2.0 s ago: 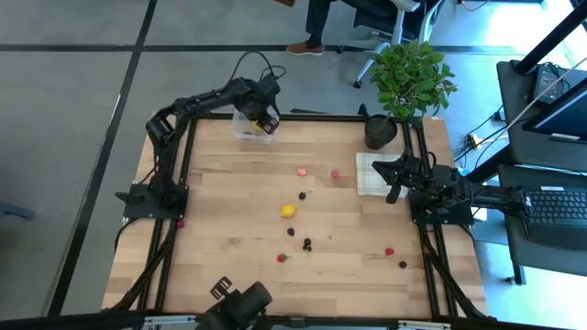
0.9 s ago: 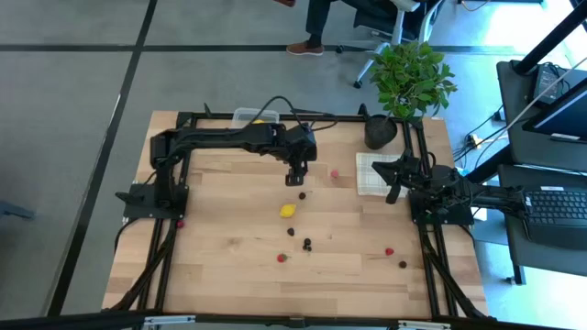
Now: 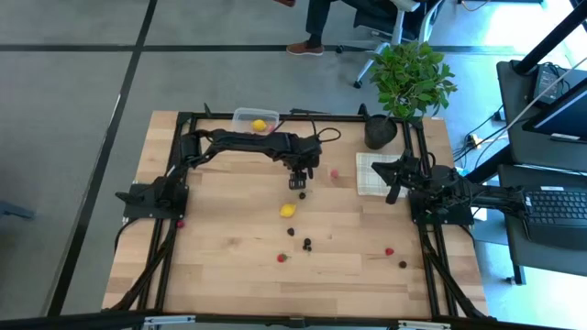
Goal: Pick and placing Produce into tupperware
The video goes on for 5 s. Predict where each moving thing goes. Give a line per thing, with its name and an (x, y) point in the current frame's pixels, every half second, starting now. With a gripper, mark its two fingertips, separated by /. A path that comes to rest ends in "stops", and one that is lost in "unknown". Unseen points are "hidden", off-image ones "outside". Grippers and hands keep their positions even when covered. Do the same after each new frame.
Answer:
robot's left gripper: (303, 164)/(303, 176) (303, 168)/(303, 179) (302, 170)/(302, 177) (292, 169)/(293, 174) (267, 124)/(269, 128) (251, 112)/(254, 114) (249, 123)/(252, 125) (250, 123)/(255, 128) (254, 119)/(261, 125) (270, 128)/(274, 137) (282, 162)/(284, 174)

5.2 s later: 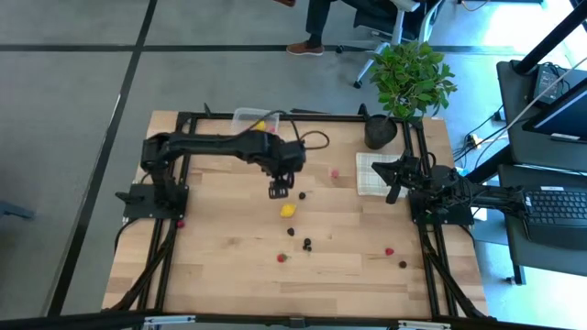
robot's left gripper: (284, 169)/(285, 184) (286, 178)/(288, 195) (289, 197)/(292, 215) (288, 199)/(294, 216) (285, 201)/(292, 217) (286, 202)/(293, 216) (286, 204)/(293, 216) (286, 206)/(292, 217) (286, 204)/(292, 214) (274, 177)/(281, 186) (257, 123)/(267, 129)

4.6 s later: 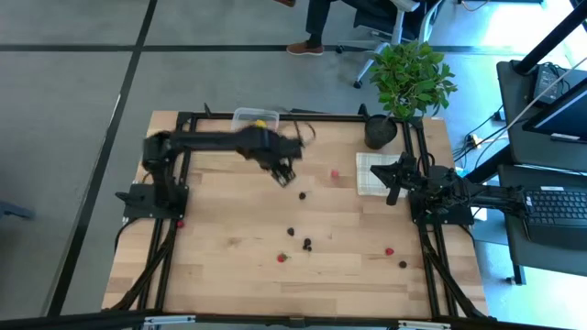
robot's left gripper: (270, 160)/(278, 169) (260, 120)/(270, 125) (258, 128)/(267, 133) (259, 130)/(268, 136) (257, 114)/(266, 121) (291, 128)/(295, 140) (301, 171)/(301, 183) (301, 178)/(304, 190) (306, 184)/(309, 196) (304, 189)/(307, 199) (303, 190)/(306, 200)

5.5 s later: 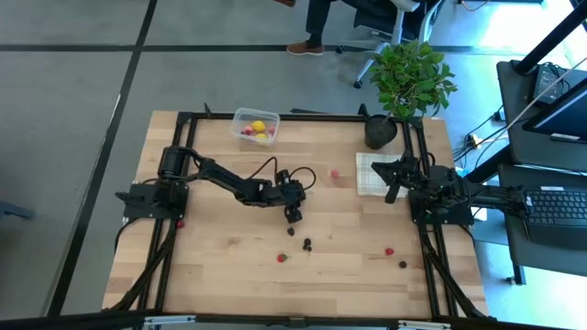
robot's left gripper: (304, 192)/(305, 197) (300, 168)/(302, 173) (258, 116)/(263, 120) (248, 126)/(253, 129) (247, 131)/(253, 135) (258, 111)/(265, 117) (284, 122)/(287, 130) (282, 178)/(282, 187) (282, 189)/(280, 205) (286, 197)/(281, 214) (298, 226)/(289, 240)

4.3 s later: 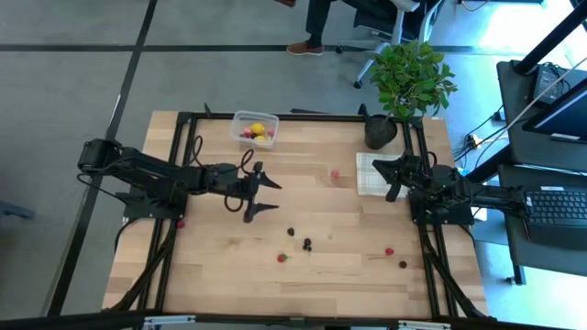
robot's left gripper: (282, 190)/(279, 207) (296, 214)/(288, 230) (300, 231)/(291, 245) (300, 229)/(292, 243) (296, 231)/(291, 239) (293, 233)/(290, 241) (293, 233)/(290, 240) (292, 233)/(289, 240) (290, 233)/(288, 238) (276, 200)/(276, 205) (269, 141)/(272, 146)

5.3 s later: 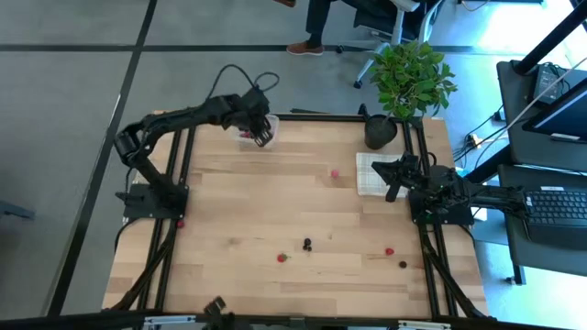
robot's left gripper: (259, 125)/(262, 129) (253, 129)/(256, 133) (254, 127)/(260, 133) (267, 119)/(270, 126) (264, 154)/(265, 163) (263, 168)/(263, 175) (263, 172)/(263, 180) (263, 170)/(263, 183) (262, 168)/(263, 181) (262, 166)/(263, 179) (260, 171)/(261, 183)
robot's right gripper: (372, 165)/(373, 163) (372, 165)/(373, 163) (372, 165)/(373, 163) (372, 165)/(373, 163) (368, 172)/(370, 168) (366, 173)/(369, 162) (366, 173)/(370, 162) (366, 173)/(369, 162) (358, 172)/(362, 160) (335, 169)/(342, 158) (331, 175)/(339, 167)

